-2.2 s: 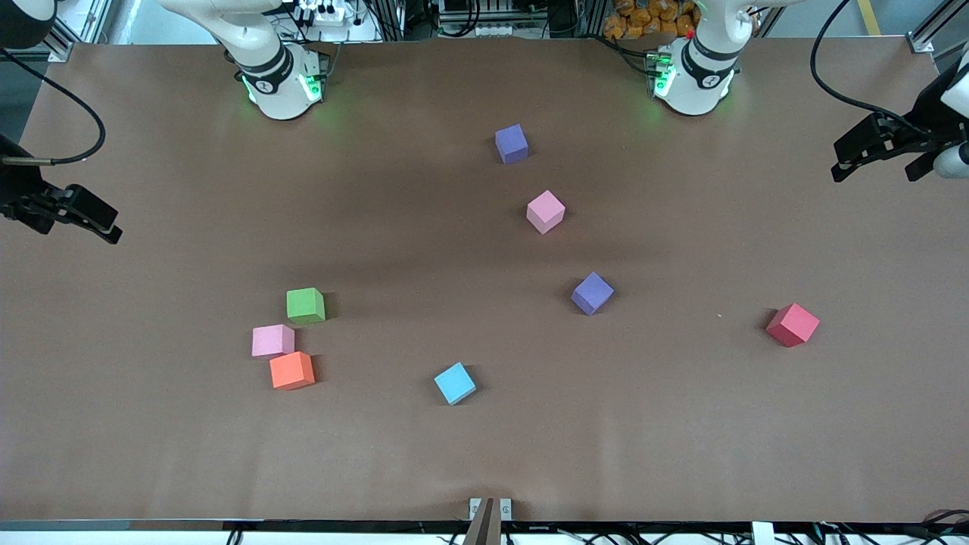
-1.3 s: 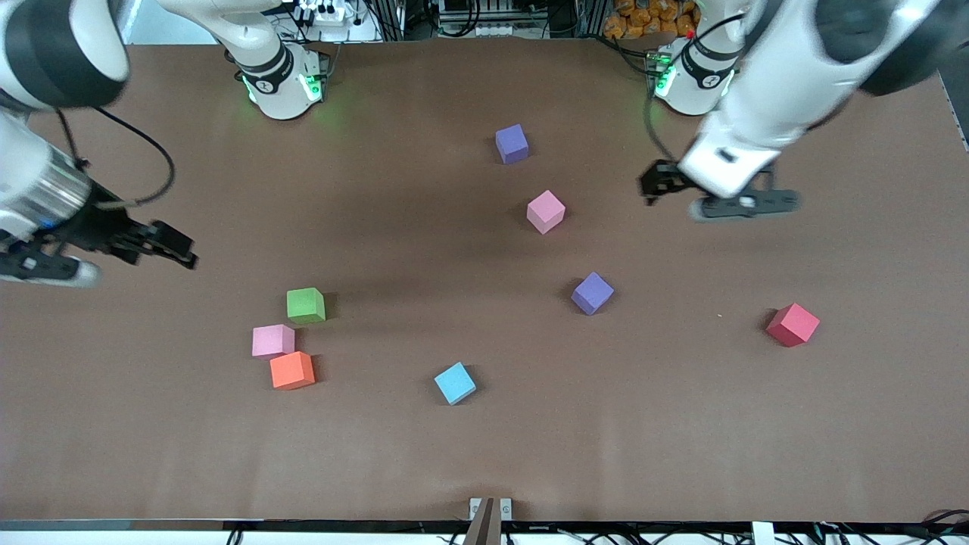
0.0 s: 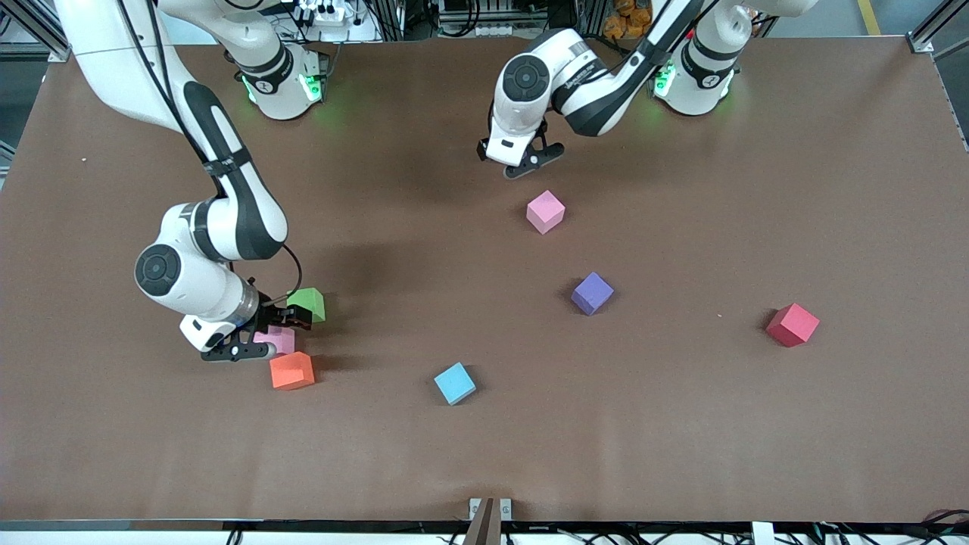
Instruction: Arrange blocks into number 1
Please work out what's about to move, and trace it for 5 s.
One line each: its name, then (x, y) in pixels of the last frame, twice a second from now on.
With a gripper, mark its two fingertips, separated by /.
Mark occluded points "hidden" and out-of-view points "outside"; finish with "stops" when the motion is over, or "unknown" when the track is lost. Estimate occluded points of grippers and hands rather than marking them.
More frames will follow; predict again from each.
purple block: hidden (512, 144) (512, 144) (508, 142) (503, 139) (498, 135) hidden hidden hidden hidden (495, 129)
green block: (306, 306) (306, 307) (306, 308) (303, 310) (300, 311) (296, 312) (310, 293) (328, 269) (347, 245) (368, 227) (402, 206)
robot's left gripper: (493, 157)/(527, 141) (491, 141)/(524, 127) (494, 142)/(527, 129) (495, 144)/(525, 132) (497, 145)/(517, 139) (485, 127)/(505, 125) (486, 121)/(509, 120) (477, 125)/(513, 123) (482, 138)/(519, 133) (520, 184)/(558, 175) (538, 203)/(575, 193)
robot's right gripper: (268, 330)/(307, 326) (269, 310)/(308, 306) (280, 306)/(318, 300) (282, 306)/(320, 300) (286, 309)/(319, 304) (285, 312)/(308, 309) (259, 309)/(284, 308) (258, 286)/(282, 291) (341, 235)/(364, 243) (360, 217)/(382, 226) (389, 200)/(412, 207)

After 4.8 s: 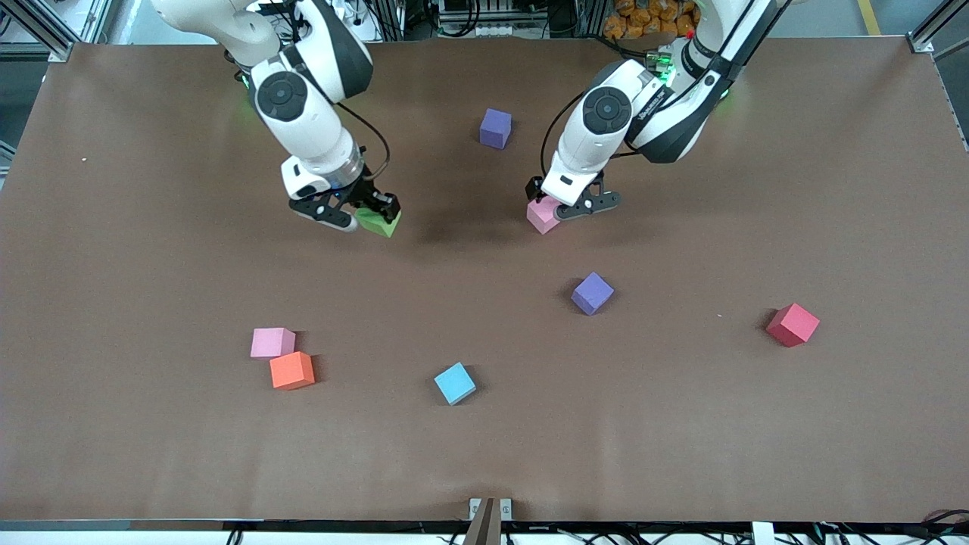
green block: (378, 218) (428, 193) (466, 183) (482, 171) (492, 157) (495, 149) stops
robot's left gripper: (538, 200)/(576, 191) (541, 212)/(578, 201) (546, 226)/(581, 211) (564, 247)/(597, 228) (564, 247)/(597, 229) (564, 246)/(597, 228) (562, 245)/(596, 228) (549, 235)/(583, 220) (529, 212)/(563, 197) (530, 209)/(563, 194) (530, 209)/(552, 201)
robot's right gripper: (368, 211)/(391, 219) (415, 190)/(438, 196) (456, 179)/(478, 184) (476, 167)/(498, 170) (483, 155)/(505, 156) (485, 147)/(507, 148) (474, 150)/(509, 151) (440, 158)/(479, 164) (355, 207)/(395, 218) (279, 270)/(312, 290) (243, 298)/(262, 328)

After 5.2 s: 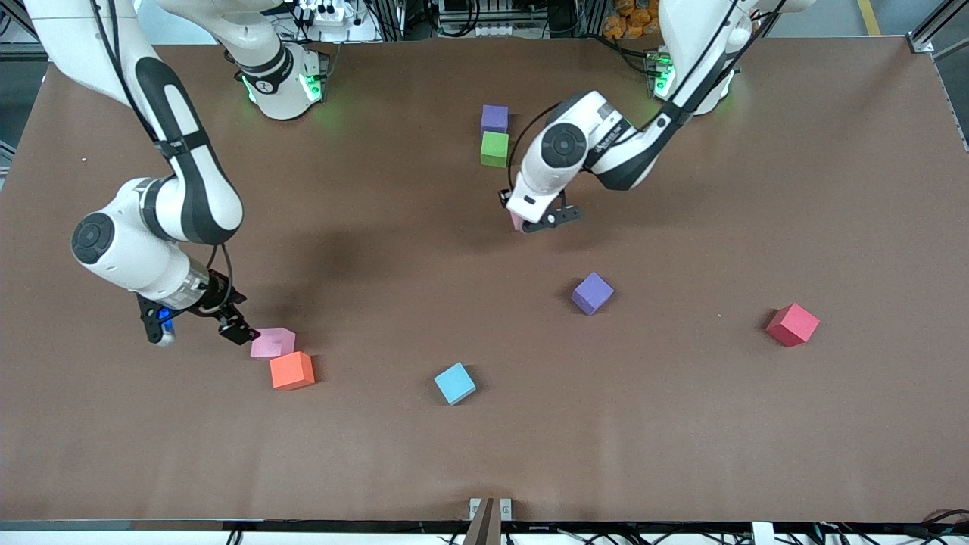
pink block: (524, 213) (503, 189) (498, 176) hidden hidden hidden (492, 174) stops
pink block: (272, 342) (272, 342) (273, 342) (274, 341) (275, 340) (278, 337) (279, 336) (301, 327) (355, 305) (439, 257) (487, 219)
robot's left gripper: (512, 204)/(535, 197) (483, 171)/(505, 169) (485, 170)/(506, 167) (483, 171)/(505, 169) (481, 168)/(502, 165) (478, 168)/(505, 164) (468, 171)/(504, 166) (493, 193)/(534, 183) (574, 251)/(614, 237) (608, 286)/(646, 270) (594, 301)/(630, 283)
robot's right gripper: (242, 302)/(255, 336) (227, 320)/(237, 356) (249, 323)/(258, 359) (253, 323)/(262, 358) (260, 323)/(270, 357) (267, 326)/(276, 355) (270, 331)/(277, 353) (272, 335)/(282, 355) (345, 307)/(366, 318) (427, 261)/(454, 261) (481, 218)/(505, 215)

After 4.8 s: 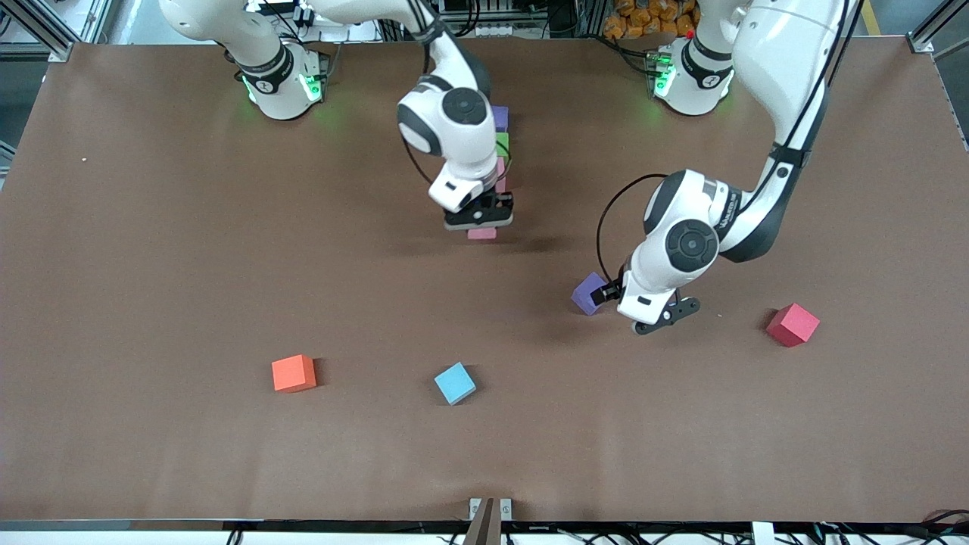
pink block: (481, 224) (492, 213) (495, 204) (495, 200) (495, 200) (495, 198) (495, 198) hidden hidden hidden hidden
purple block: (592, 294) (592, 294) (592, 294) (592, 294) (589, 293) (559, 285) (516, 257) (502, 240) (498, 230) stops
robot's left gripper: (602, 298)/(639, 281) (591, 302)/(624, 281) (590, 305)/(621, 281) (585, 309)/(615, 285) (581, 309)/(608, 287) (550, 291)/(571, 279) (507, 257)/(530, 250) (490, 236)/(513, 233) (486, 229)/(510, 228) stops
robot's right gripper: (468, 229)/(493, 226) (480, 217)/(504, 216) (484, 208)/(507, 207) (479, 203)/(511, 202) (458, 207)/(498, 207) (376, 241)/(415, 252) (278, 262)/(322, 275) (190, 266)/(237, 281) (117, 257)/(169, 269) (95, 246)/(152, 257) (96, 247)/(153, 257)

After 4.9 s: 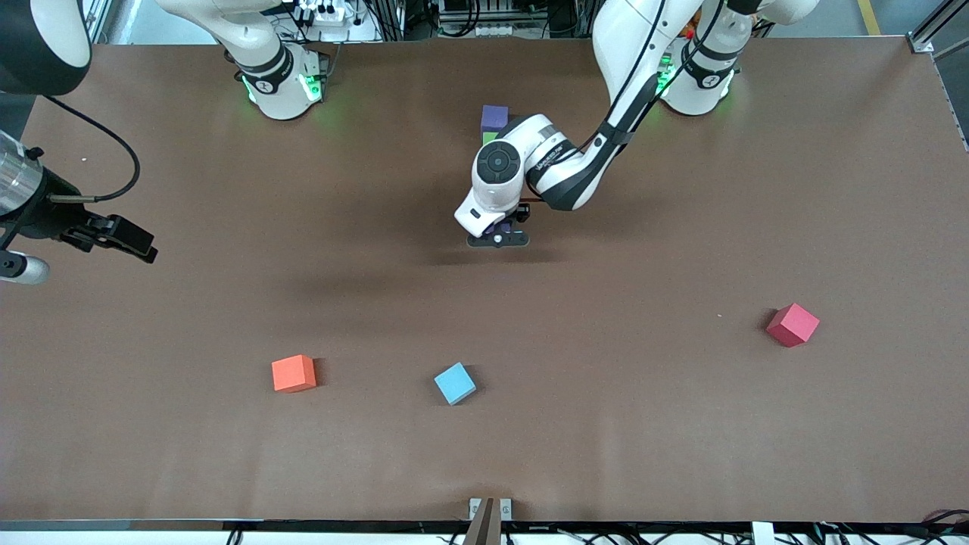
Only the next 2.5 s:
robot's left gripper: (484, 223)/(507, 222) (473, 227)/(511, 225) (508, 256)/(552, 249) (651, 284)/(699, 270) (802, 246)/(856, 233) (837, 219)/(894, 203)

